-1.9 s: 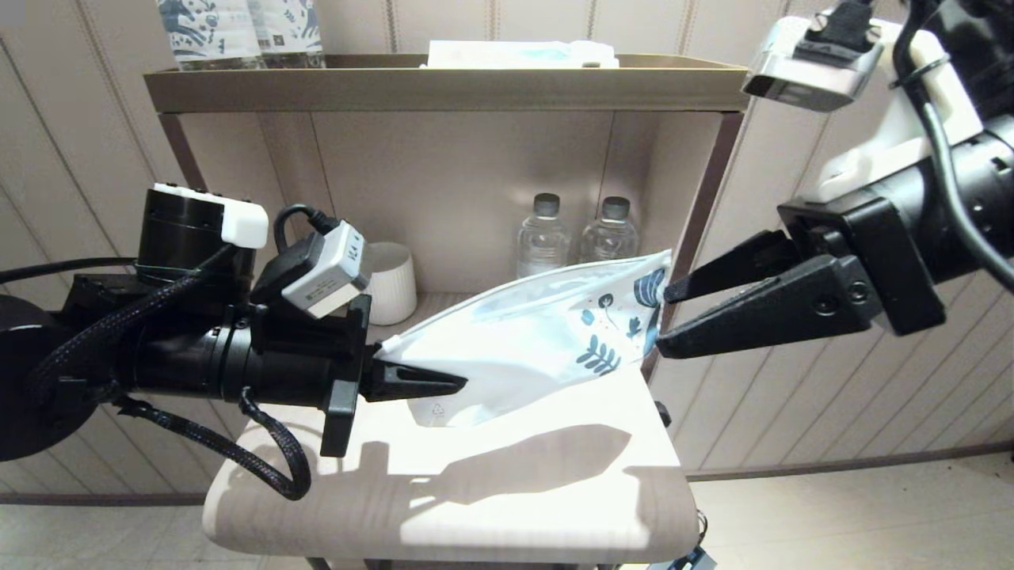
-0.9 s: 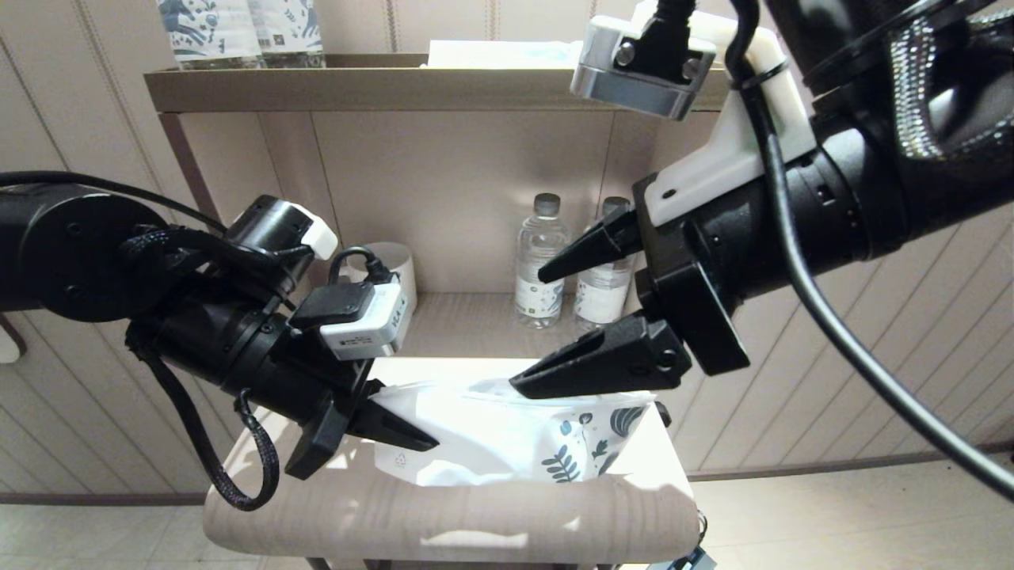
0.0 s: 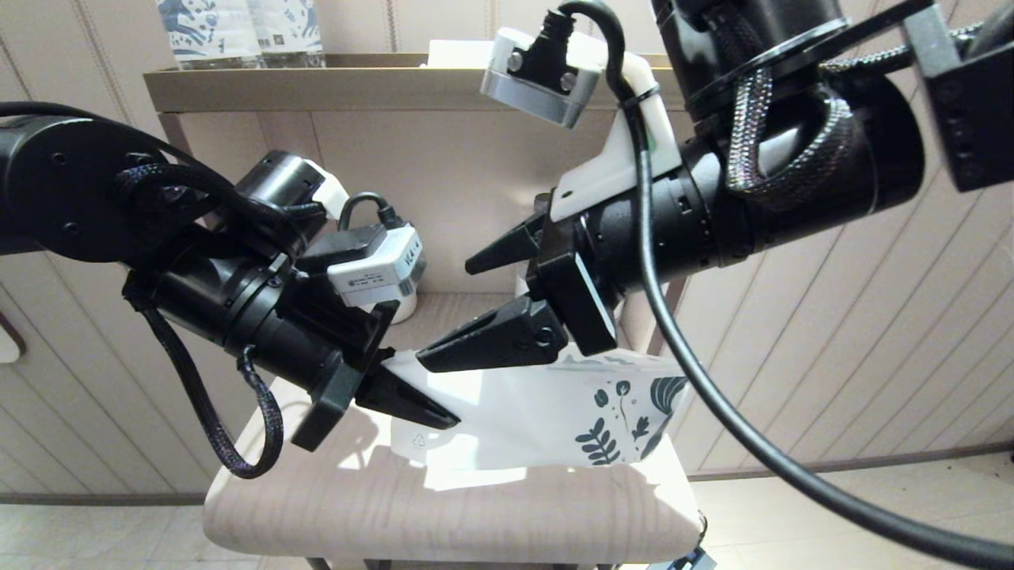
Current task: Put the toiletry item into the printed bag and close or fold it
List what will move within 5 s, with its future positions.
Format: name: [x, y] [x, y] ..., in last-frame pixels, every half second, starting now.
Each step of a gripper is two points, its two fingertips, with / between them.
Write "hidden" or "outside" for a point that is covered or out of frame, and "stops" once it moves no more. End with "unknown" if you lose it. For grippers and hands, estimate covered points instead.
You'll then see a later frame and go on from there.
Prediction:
white zip bag with blue leaf print: [535, 412] [541, 409] [529, 367] [520, 364] [532, 367] [532, 366] [528, 366] [526, 364] [523, 363] [521, 361] [512, 364]
robot's left gripper: [457, 415]/[457, 418] [462, 421]/[461, 423] [446, 383]/[446, 386] [447, 379]/[446, 381] [453, 390]/[453, 392] [452, 390]/[452, 392] [447, 391]/[446, 393] stops
robot's right gripper: [414, 367]/[468, 268] [369, 377]/[432, 291] [397, 408]/[441, 309] [387, 396]/[434, 304] [384, 382]/[434, 293] [358, 343]/[420, 263] [350, 343]/[417, 269] [351, 352]/[417, 276] [354, 357]/[418, 279] [348, 352]/[411, 277] [383, 316]/[390, 307]

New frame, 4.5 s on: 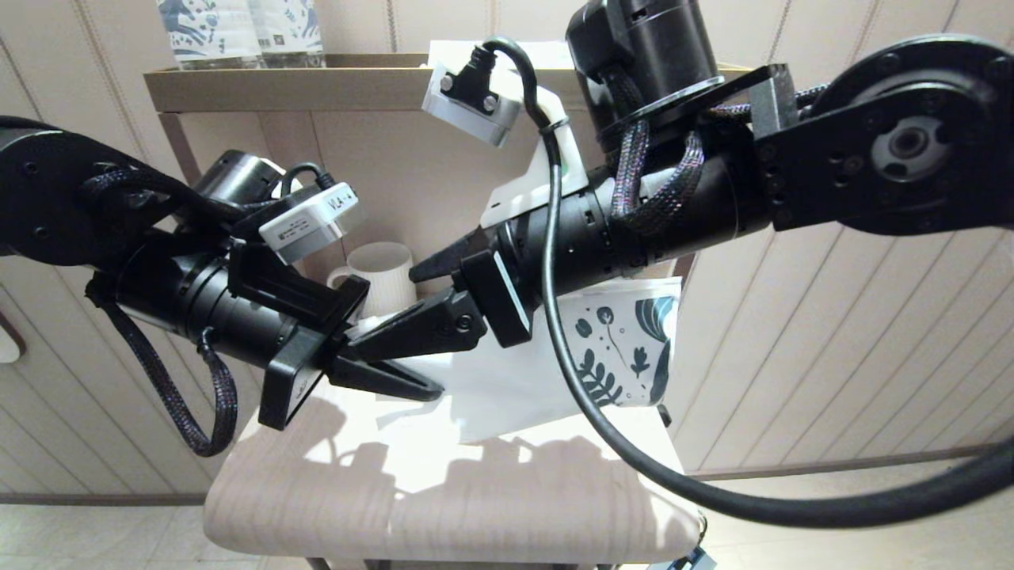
white zip bag with blue leaf print: [521, 361] [513, 363] [504, 366] [497, 370] [507, 383] [511, 412] [508, 422] [491, 414] [482, 406] [481, 400] [479, 393]
robot's left gripper: [440, 386]/[439, 389] [440, 387]/[439, 389] [435, 391]/[435, 394] [428, 390]/[428, 392] [448, 395]/[447, 397] [445, 418]/[445, 421] [444, 430]/[444, 432] [431, 433]/[430, 436] [408, 408]/[408, 410] stops
robot's right gripper: [346, 353]/[411, 276] [381, 318]/[392, 304] [407, 304]/[409, 302] [419, 272]/[421, 270] [428, 269]/[431, 266] [419, 312]/[421, 309] [441, 336]/[443, 333] [451, 351]/[467, 309] [484, 402]/[506, 322] [479, 429]/[504, 341] [495, 418]/[516, 333]

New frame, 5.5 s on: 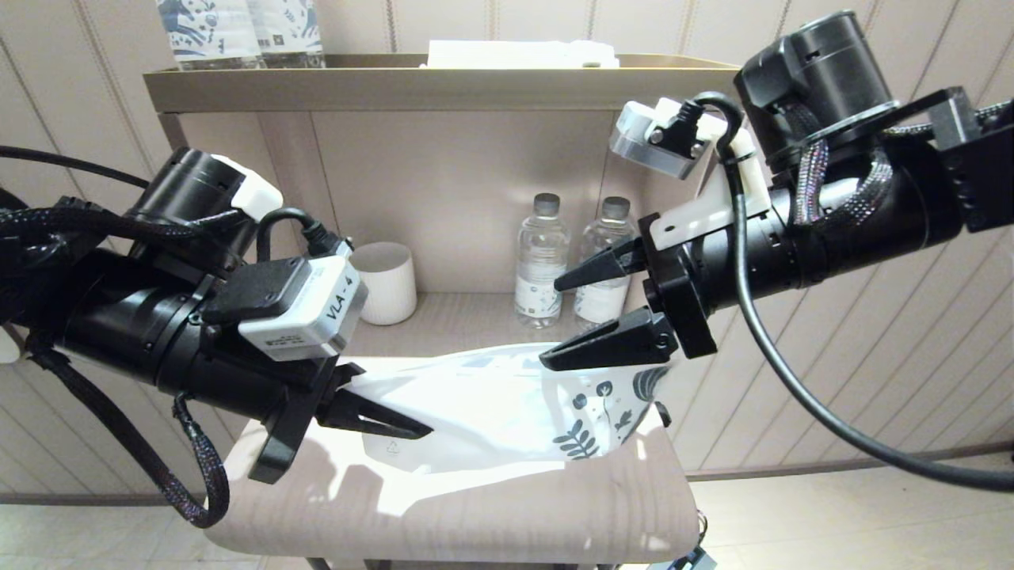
white zip bag with blue leaf print: [507, 405] [510, 413] [513, 407] [512, 411] [512, 413] [513, 413] [517, 415] [519, 416] [516, 400] [513, 381] [510, 361]
robot's left gripper: [430, 422]/[429, 425] [424, 424]/[423, 428] [431, 416]/[430, 419] [432, 405]/[432, 408] [432, 404]/[431, 407] [433, 405]/[432, 408] [434, 402]/[433, 405] [433, 403]/[432, 406] [439, 389]/[429, 434] [422, 335]/[405, 418] [389, 280]/[380, 346]
robot's right gripper: [542, 365]/[558, 286] [554, 394]/[555, 306] [580, 439]/[562, 328] [574, 493]/[555, 369] [568, 473]/[558, 371] [567, 475]/[559, 368] [559, 447]/[557, 379] [556, 409]/[556, 404] [554, 409]/[554, 405] [553, 405]/[553, 401] [543, 359]/[543, 355]

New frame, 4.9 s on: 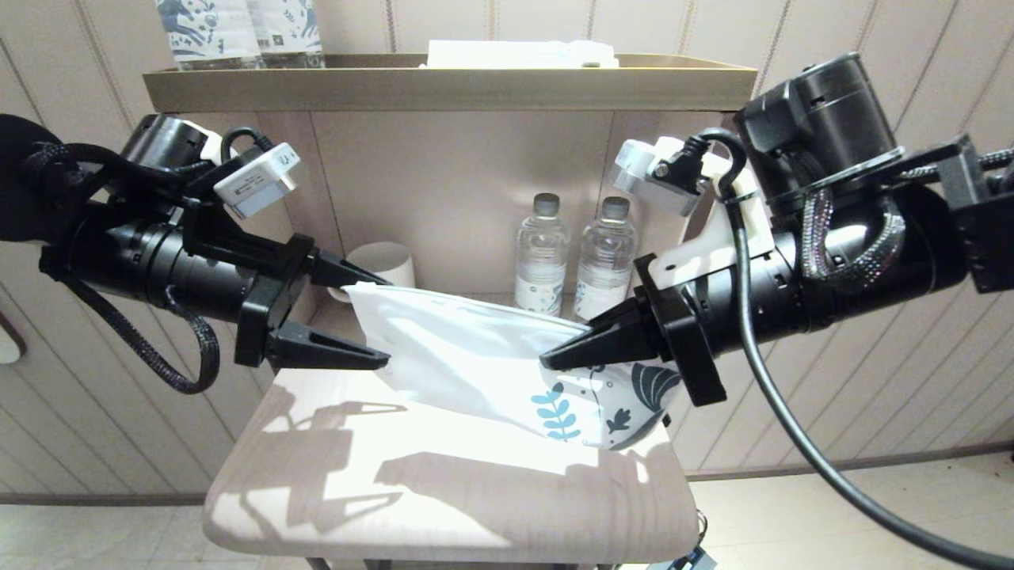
white zip bag with blue leaf print: [510, 366] [515, 366] [520, 377] [507, 364] [492, 340] [487, 344] [490, 350] [491, 347] [494, 359] stops
robot's left gripper: [392, 287]/[382, 355] [382, 247]/[382, 297] [382, 253]/[376, 331] [397, 283]/[380, 394] [417, 282]/[393, 401] [420, 289]/[395, 408] [420, 286]/[396, 405] [414, 311]/[404, 359] [400, 355]/[400, 357] [412, 349]/[411, 351] [410, 354]/[409, 357]
robot's right gripper: [544, 363]/[544, 359] [543, 363]/[544, 359] [549, 372]/[549, 369] [539, 357]/[539, 353] [529, 342]/[530, 338] [526, 341]/[527, 337] [531, 355]/[531, 351] [531, 350]/[532, 346] [536, 365]/[537, 360] stops

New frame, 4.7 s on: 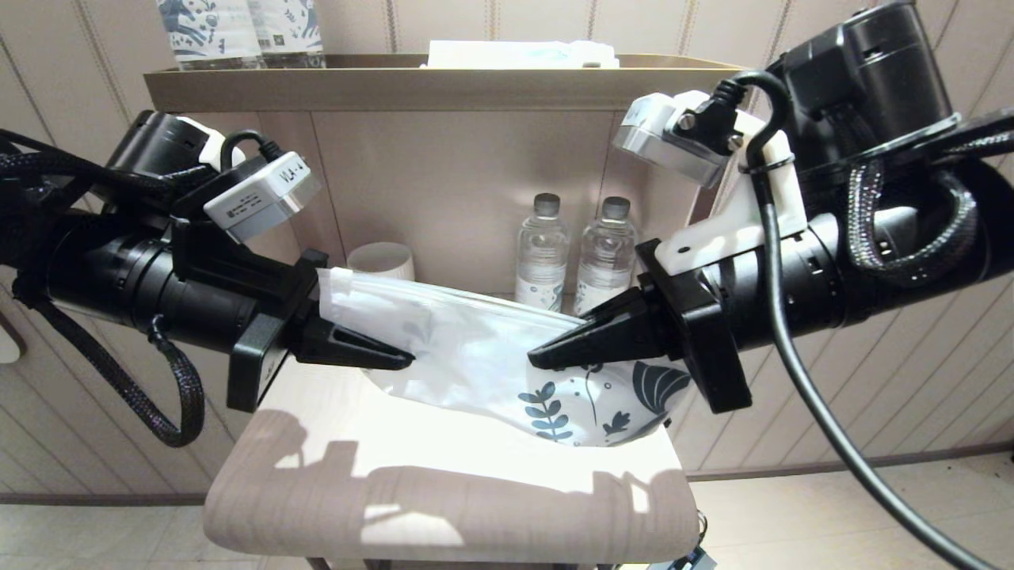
white zip bag with blue leaf print: [501, 358] [496, 356] [502, 352] [515, 354] [555, 396] [556, 397] [557, 398] [558, 399] [556, 396] [555, 394] [550, 390]
robot's left gripper: [410, 353]/[410, 355] [409, 354]/[409, 356] [409, 356]/[409, 358] [410, 351]/[409, 353] [436, 397]/[436, 400] stops
robot's right gripper: [531, 360]/[532, 356] [533, 375]/[540, 344] [514, 327]/[537, 264] [364, 275]/[436, 220] [339, 305]/[417, 244] [321, 323]/[406, 253] [311, 335]/[402, 258] [323, 335]/[399, 269] [323, 347]/[406, 271] [322, 345]/[408, 267] [346, 321]/[394, 278]

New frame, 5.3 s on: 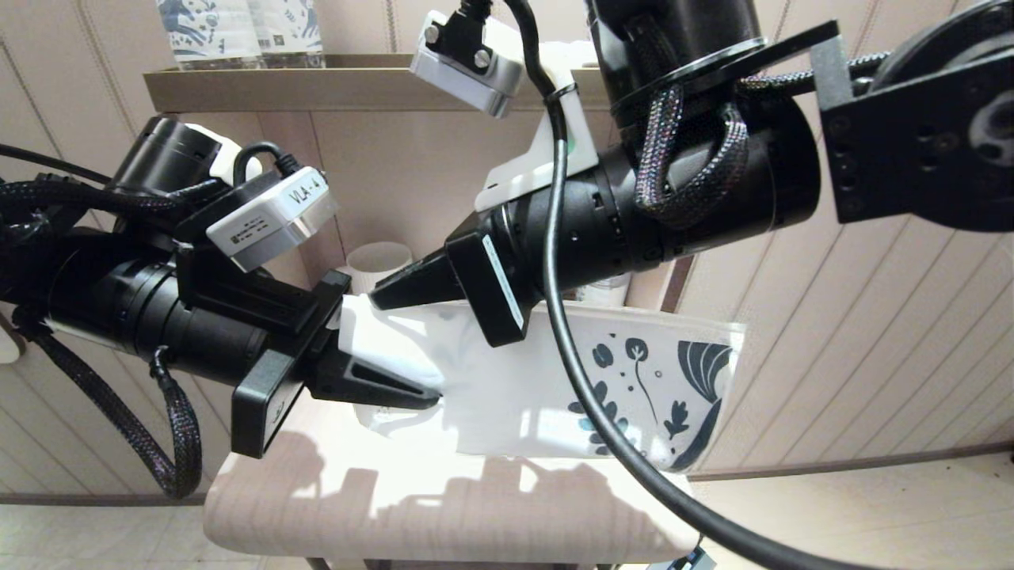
robot's right gripper: [369, 300]/[373, 297] [372, 299]/[376, 296] [379, 280]/[382, 278] [369, 282]/[392, 268] [333, 293]/[406, 252] [302, 332]/[394, 274] [283, 350]/[387, 280] [310, 339]/[379, 291] [297, 349]/[388, 285] [299, 350]/[391, 285] [348, 312]/[354, 308]

